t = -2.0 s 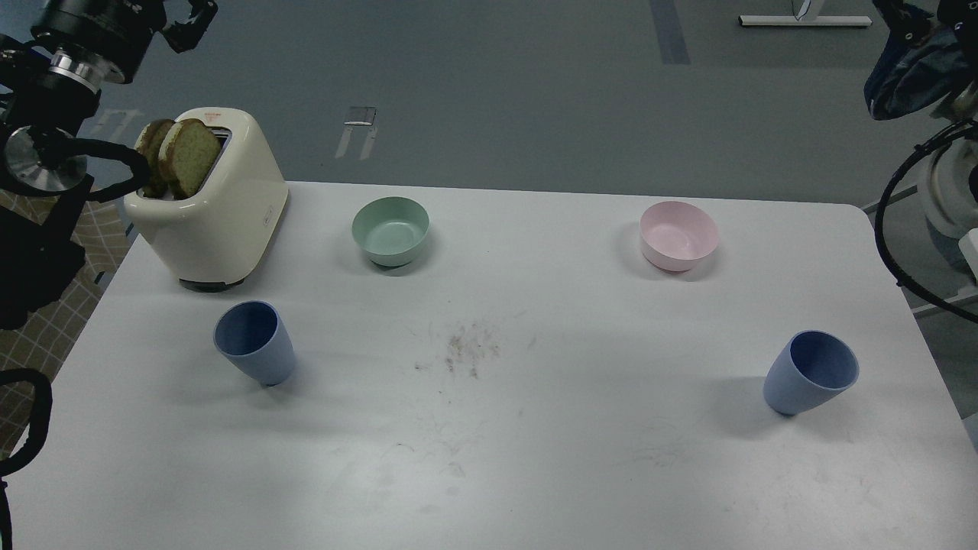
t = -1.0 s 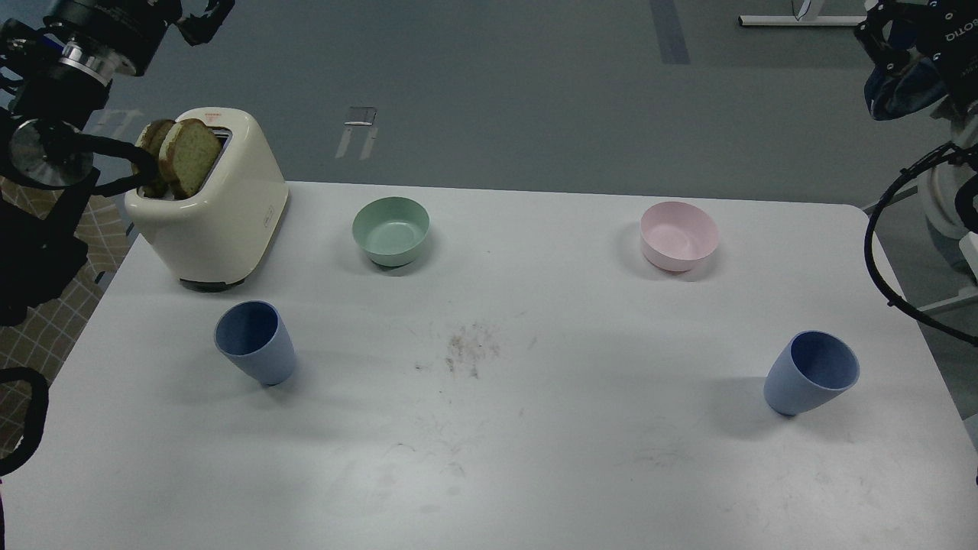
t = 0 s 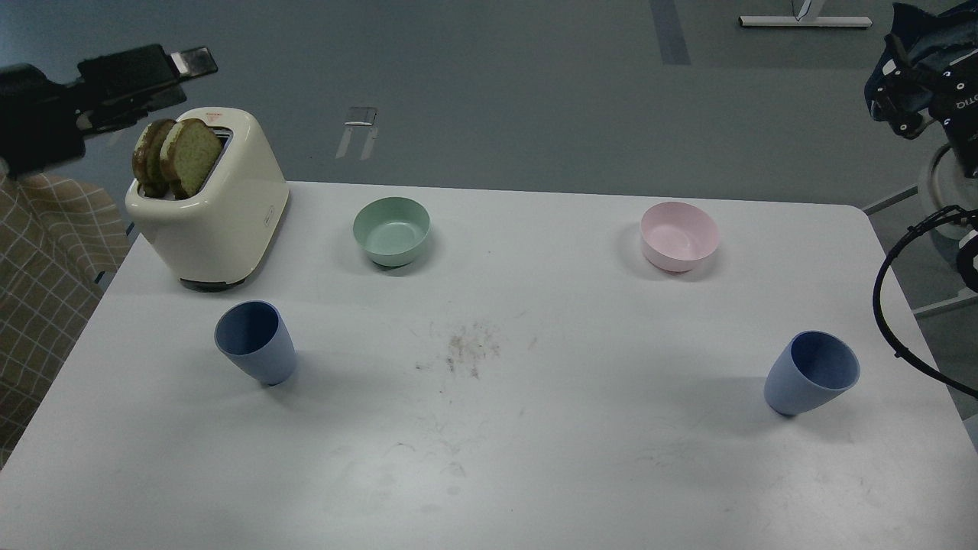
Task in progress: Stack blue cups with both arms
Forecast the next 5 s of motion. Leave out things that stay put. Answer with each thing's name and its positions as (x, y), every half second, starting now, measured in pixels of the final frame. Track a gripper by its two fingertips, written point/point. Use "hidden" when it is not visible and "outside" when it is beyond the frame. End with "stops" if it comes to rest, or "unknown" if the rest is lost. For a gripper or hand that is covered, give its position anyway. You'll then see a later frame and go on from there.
blue cup: (255, 342) (255, 342) (255, 342) (255, 342) (266, 338) (319, 315) (456, 262) (524, 294) (516, 319) stops
robot's left gripper: (210, 58)/(183, 87) (239, 228)/(196, 217) (245, 305)/(211, 293) (247, 317)/(230, 311) (240, 312)/(238, 312) (254, 289)/(254, 289) (448, 148)/(448, 148) (521, 259)/(521, 259) (504, 289)/(504, 289) (513, 309)/(491, 272) (510, 159)/(466, 152)
robot's right gripper: outside/(899, 28) outside/(902, 31) outside/(918, 40) outside/(917, 40) outside/(914, 49) outside/(916, 57) outside outside outside outside outside

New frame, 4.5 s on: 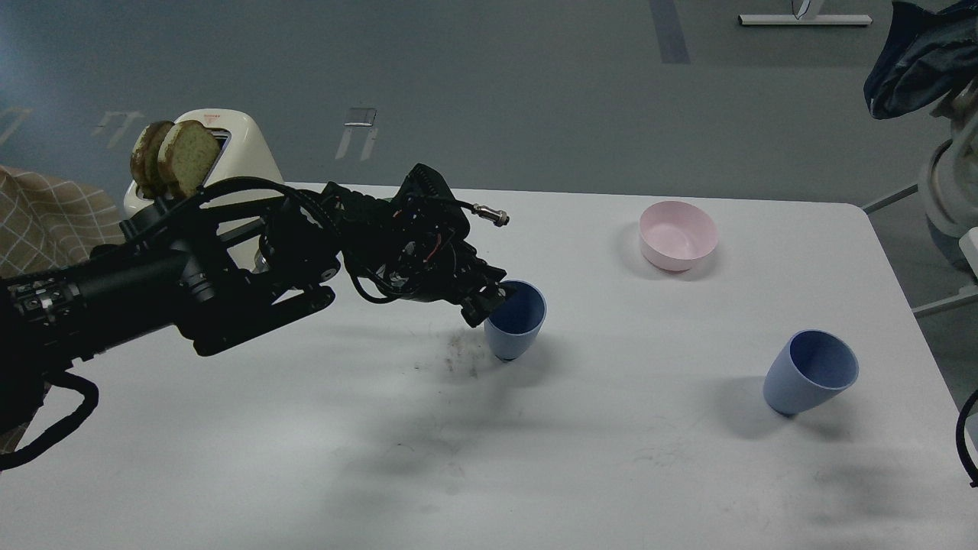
blue cup: (810, 373) (810, 373) (810, 373) (810, 373) (810, 373) (810, 373) (806, 369) (802, 288) (613, 96) (488, 221) (492, 253)
robot's left gripper: (515, 308)/(492, 269) (497, 144)/(456, 147) outside outside outside/(186, 14) outside/(190, 17) outside/(211, 36) outside/(208, 33) outside/(211, 28) outside/(205, 18) outside/(207, 13)
robot's right gripper: outside outside outside (890, 162)/(948, 178) (828, 297)/(878, 297) (823, 342)/(859, 342) (818, 356)/(823, 356) (846, 276)/(846, 276) (665, 42)/(665, 42) (503, 194)/(503, 194) (509, 229)/(509, 229)

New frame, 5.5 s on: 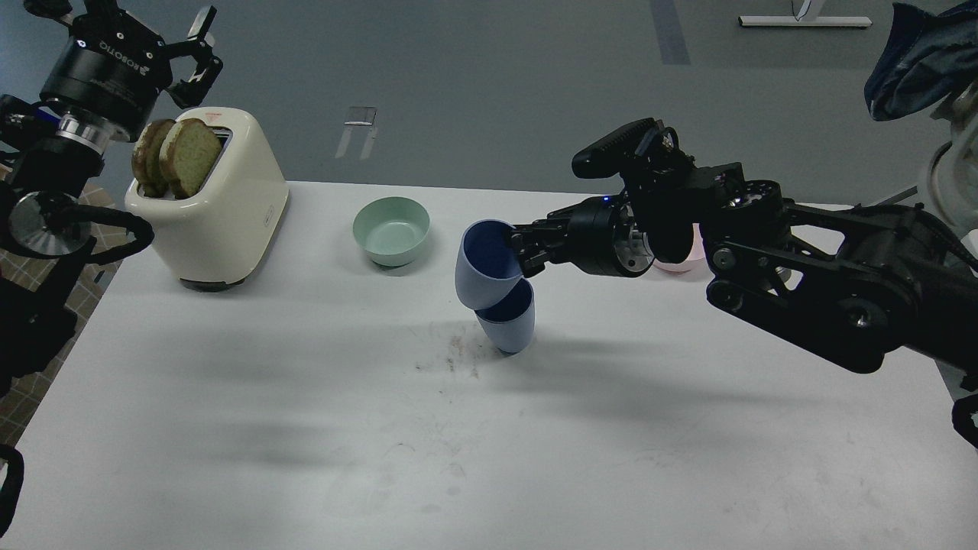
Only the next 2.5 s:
blue cup: (489, 264) (516, 269) (520, 282) stops
robot's right gripper: (503, 238)/(503, 238) (534, 243)/(534, 243) (526, 266)/(553, 251) (498, 184)/(554, 167) outside outside

